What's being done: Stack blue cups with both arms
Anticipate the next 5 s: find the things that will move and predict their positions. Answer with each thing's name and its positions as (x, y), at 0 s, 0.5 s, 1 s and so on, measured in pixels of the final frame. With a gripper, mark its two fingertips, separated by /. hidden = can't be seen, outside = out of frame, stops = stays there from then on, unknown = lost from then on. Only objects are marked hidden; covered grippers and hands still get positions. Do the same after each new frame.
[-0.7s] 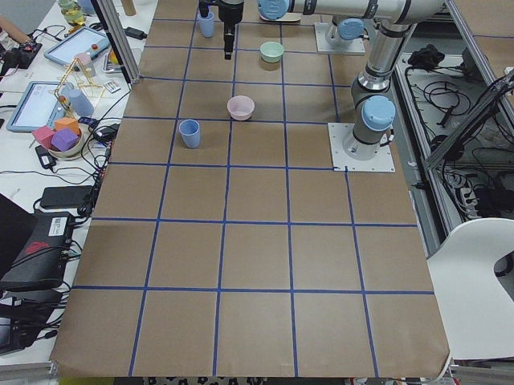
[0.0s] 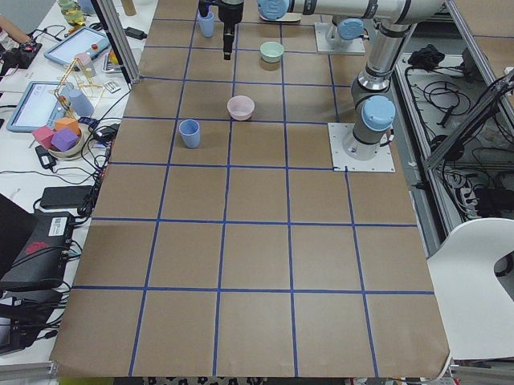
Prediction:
blue cup: (190, 134) (190, 134) (190, 134) (190, 134) (190, 134) (190, 134) (190, 133) (191, 132) (191, 131) (200, 104) (208, 78)
blue cup: (206, 24) (206, 24) (206, 24) (206, 24) (206, 24) (206, 24) (205, 21) (204, 17) (202, 13) (200, 12) (198, 11)
right gripper: (227, 60)/(227, 57) (229, 62)/(229, 59) (230, 64)/(230, 60) (221, 77)/(221, 73) (207, 95)/(207, 91) (194, 113)/(194, 108) (192, 117)/(192, 113) (193, 119)/(193, 115) (194, 121)/(194, 118) (201, 95)/(201, 92) (209, 69)/(209, 67)
left gripper: (204, 18)/(204, 14) (204, 18)/(204, 15) (205, 18)/(205, 15) (204, 18)/(204, 15) (203, 18)/(203, 15) (202, 18)/(202, 15) (202, 14)/(202, 12) (201, 10)/(201, 7) (200, 6)/(200, 3) outside outside

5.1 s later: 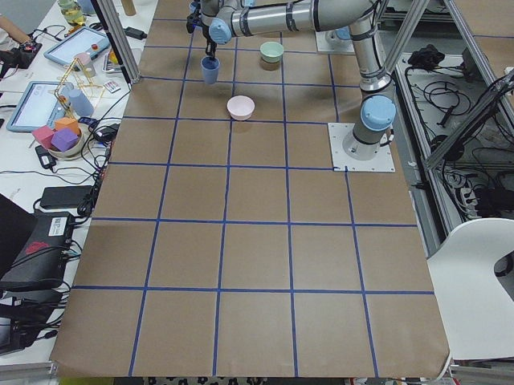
blue cup: (210, 71) (219, 70) (225, 69) stops
blue cup: (198, 11) (200, 13) (204, 16) (211, 21) (217, 33) (222, 43) (222, 47) (222, 50) (222, 51) (223, 54) (223, 59)
right gripper: (211, 62)/(211, 59) (217, 61)/(218, 58) (222, 57)/(223, 54) (224, 48)/(225, 44) (228, 55)/(229, 52) (232, 62)/(232, 59) stops
left gripper: outside outside (202, 8)/(202, 6) (208, 13)/(208, 10) (214, 24)/(214, 22) (219, 34)/(219, 32) (220, 38)/(220, 35) (220, 41)/(220, 39) (220, 43)/(220, 40) (220, 43)/(220, 41) outside

